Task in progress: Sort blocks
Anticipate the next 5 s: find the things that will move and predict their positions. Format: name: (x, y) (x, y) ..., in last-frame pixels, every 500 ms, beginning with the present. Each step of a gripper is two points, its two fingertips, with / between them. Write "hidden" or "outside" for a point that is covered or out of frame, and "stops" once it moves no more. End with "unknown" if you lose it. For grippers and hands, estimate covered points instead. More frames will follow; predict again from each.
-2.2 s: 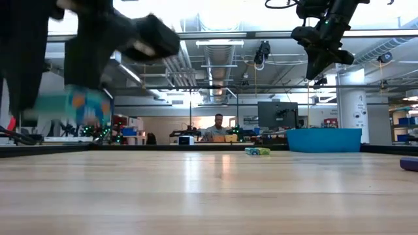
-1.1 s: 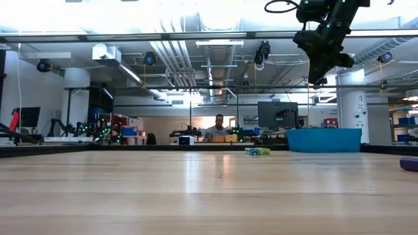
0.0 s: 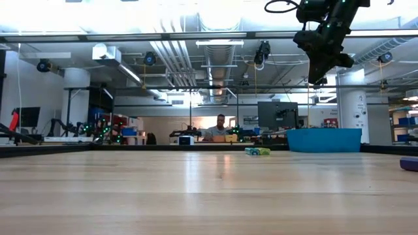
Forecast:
purple block: (414, 164) (414, 164) (414, 164) (414, 164) (414, 164) (414, 164) (414, 164) (414, 164) (414, 164) (414, 164) (408, 150)
left gripper: outside outside (184, 32)/(192, 27) (176, 53)/(182, 50) (168, 74)/(172, 72) (175, 66)/(178, 61) (178, 59)/(182, 53) (178, 59)/(182, 53) (180, 58)/(183, 52) (184, 69)/(188, 63) (186, 68)/(191, 62)
right gripper: (309, 83)/(313, 84) (307, 82)/(311, 83) (305, 81)/(309, 82) (282, 71)/(287, 72) (260, 61)/(264, 62) (322, 35)/(326, 37) (402, 61)/(403, 65) (417, 108)/(417, 108) (417, 143)/(417, 141) (410, 169)/(417, 164) (404, 155)/(416, 151)

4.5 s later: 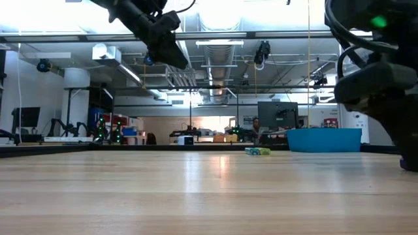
purple block: (414, 164) (408, 150) (402, 137) (308, 99) (295, 86) (305, 101) hidden hidden hidden hidden hidden
left gripper: (184, 69)/(188, 63) (186, 68)/(191, 62) (189, 67)/(194, 61) (191, 64)/(196, 57) (194, 48)/(199, 42) (194, 48)/(199, 42) (193, 50)/(197, 43) (192, 52)/(197, 44) (193, 49)/(198, 42) (202, 50)/(208, 40) (215, 71)/(222, 61)
right gripper: (410, 169)/(417, 164) (404, 155)/(416, 151) (398, 141)/(413, 138) (295, 92)/(310, 96) (292, 81)/(298, 82) (300, 97)/(308, 97) (300, 101)/(308, 101) (297, 99)/(303, 99) (288, 79)/(291, 78) (290, 50)/(293, 51) (307, 34)/(310, 35)

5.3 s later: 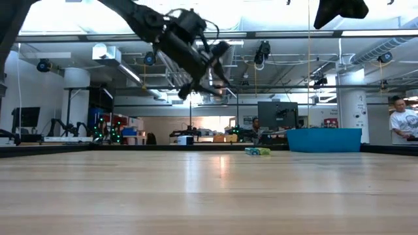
left gripper: (222, 96)/(230, 85) (241, 117)/(245, 114) (250, 139)/(255, 136) (248, 137)/(253, 134) (219, 106)/(223, 104) (190, 75)/(194, 73) (161, 44)/(165, 42) (161, 45)/(165, 43) (167, 47)/(171, 45) stops
right gripper: (314, 27)/(318, 29) (312, 31)/(315, 33) (311, 33)/(315, 35) (311, 35)/(315, 37) (302, 54)/(306, 55) (293, 73)/(297, 74) (283, 92)/(287, 93) (272, 126)/(276, 127) (268, 139)/(272, 140) (262, 142)/(266, 143) (254, 144)/(258, 145)

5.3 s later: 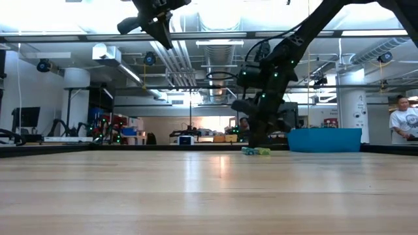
teal patterned block: (250, 151) (244, 151) (236, 149) (229, 151) (225, 152) stops
left gripper: (168, 50)/(172, 47) (168, 50)/(172, 47) (168, 50)/(172, 47) (168, 50)/(172, 47) (168, 50)/(172, 47) (171, 49)/(175, 47) (184, 59)/(188, 56) (208, 109)/(213, 107) (213, 124)/(224, 123) (216, 135)/(231, 135) (216, 141)/(232, 142)
right gripper: (250, 148)/(253, 148) (243, 144)/(247, 145) (242, 151)/(246, 152) (234, 143)/(238, 144) (235, 130)/(239, 130) (259, 98)/(263, 100) (265, 72)/(269, 74) stops

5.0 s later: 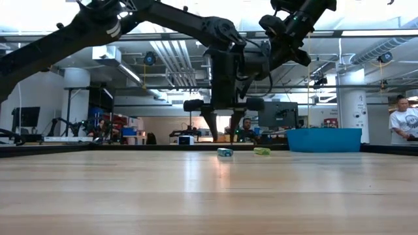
teal patterned block: (225, 152) (225, 152) (227, 152) (227, 152) (225, 144) (222, 130) (224, 102) (230, 65) (239, 45) stops
left gripper: (216, 141)/(232, 142) (217, 152)/(234, 152) (219, 155)/(236, 155) (221, 154)/(235, 155) (220, 145)/(232, 147) (218, 131)/(227, 132) (220, 103)/(227, 104) (226, 65)/(231, 67) (236, 46)/(240, 48) stops
right gripper: (266, 70)/(270, 72) (268, 72)/(272, 74) (268, 72)/(272, 74) (268, 72)/(272, 74) (273, 71)/(276, 73) (279, 69)/(283, 71) (282, 62)/(285, 64) (281, 52)/(284, 54) (258, 31)/(262, 37) (242, 21)/(251, 38) (246, 25)/(255, 42)

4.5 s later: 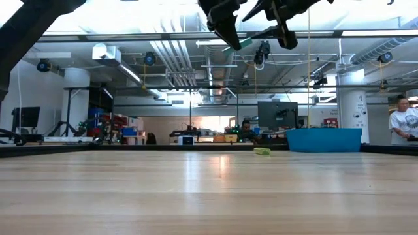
teal patterned block: (237, 46) (238, 44) (244, 36) (254, 31) (285, 33) (313, 27) (341, 22) hidden hidden hidden hidden
left gripper: (234, 48)/(238, 50) (235, 46)/(239, 47) (242, 37)/(246, 39) (246, 33)/(250, 34) (238, 36)/(244, 33) (216, 36)/(220, 34) (193, 36)/(197, 35) outside outside outside outside
right gripper: (242, 21)/(251, 38) (246, 25)/(255, 42) (244, 21)/(252, 38) (252, 24)/(256, 35) (281, 29)/(286, 34) (308, 24)/(318, 27) (336, 20)/(349, 19) outside outside outside outside

